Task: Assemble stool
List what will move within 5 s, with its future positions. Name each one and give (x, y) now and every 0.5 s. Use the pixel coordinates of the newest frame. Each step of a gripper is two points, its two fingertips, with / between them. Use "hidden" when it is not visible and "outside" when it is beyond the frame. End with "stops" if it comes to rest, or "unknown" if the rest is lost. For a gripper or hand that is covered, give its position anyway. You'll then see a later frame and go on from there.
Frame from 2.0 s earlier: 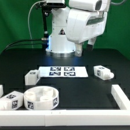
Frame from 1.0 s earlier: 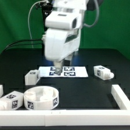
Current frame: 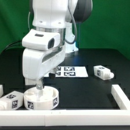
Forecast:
round white stool seat: (41, 99) (45, 98) (48, 97) (59, 95) (73, 97) (89, 103) (97, 104) (103, 103) stops
gripper: (41, 87)/(50, 79) (40, 93)/(53, 85) (44, 95)/(53, 89) (60, 93)/(65, 89) (70, 92)/(73, 88) (86, 99)/(87, 94) (95, 101)/(95, 96) (103, 102)/(102, 97) (103, 97)/(102, 88) (103, 85)/(105, 77) (97, 73)/(103, 67)

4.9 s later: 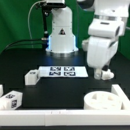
white stool leg: (103, 73) (103, 73) (103, 73) (103, 73) (103, 73) (103, 72) (105, 72) (102, 73) (101, 74) (98, 76) (95, 77)
gripper: (99, 77)/(104, 71) (96, 72)/(103, 67) (95, 62)/(105, 59) (96, 63)/(108, 61) (99, 64)/(112, 61) (104, 75)/(116, 71) (106, 76)/(113, 73) (112, 76)/(113, 73) (110, 77)/(107, 74) (107, 79)/(101, 75) (101, 78)/(94, 74)

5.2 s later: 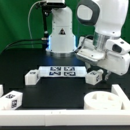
white stool leg: (94, 77) (94, 77) (94, 77) (94, 77) (94, 77) (94, 77) (94, 77) (94, 77) (94, 77) (94, 78) (94, 74)
gripper: (103, 79)/(91, 74) (101, 74)/(89, 66) (99, 72)/(92, 65) (89, 73)/(98, 69) (88, 72)/(101, 70) (83, 69)/(102, 71) (82, 72)/(100, 74) (83, 72)/(100, 75) (86, 74)/(101, 77) (84, 76)/(99, 80) (88, 77)/(95, 79)

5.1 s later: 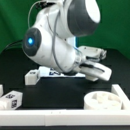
white stool leg: (94, 74) (92, 64) (93, 61) (105, 59) (113, 62) (112, 66) (114, 72) (115, 81) (115, 85) (118, 87) (116, 89)
gripper: (88, 75)/(96, 77) (86, 63)/(95, 63) (86, 55)/(97, 53) (92, 60)/(104, 59) (109, 54)/(122, 52) (107, 58)/(120, 58) (108, 66)/(120, 66) (108, 72)/(120, 71) (108, 77)/(120, 76) (111, 78)/(124, 77) (109, 81)/(122, 80)

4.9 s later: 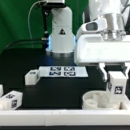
white stool leg: (116, 89) (116, 89) (115, 89) (115, 89) (115, 89) (116, 90) (117, 90) (117, 89) (118, 90) (118, 91) (119, 91)
gripper: (110, 81)/(122, 80) (110, 81)/(122, 80) (105, 83)/(128, 82) (104, 85)/(129, 83) (105, 84)/(129, 82) (107, 84)/(129, 84) (111, 84)/(124, 85) (117, 83)/(125, 87) (119, 83)/(121, 88) (111, 79)/(129, 84) (107, 80)/outside

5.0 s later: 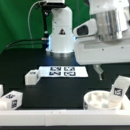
white stool leg: (119, 91) (119, 91) (119, 91) (119, 91) (118, 92) (117, 93) (115, 92) (112, 92) (110, 93) (108, 93) (108, 93)
gripper: (107, 80)/outside (104, 79)/outside (115, 83)/outside (111, 89)/(123, 82) (111, 87)/(121, 84) (107, 87)/(120, 87) (115, 84)/(127, 87) (116, 85)/(124, 88) (116, 86)/(117, 90) (111, 78)/(126, 83) (106, 78)/(129, 80)

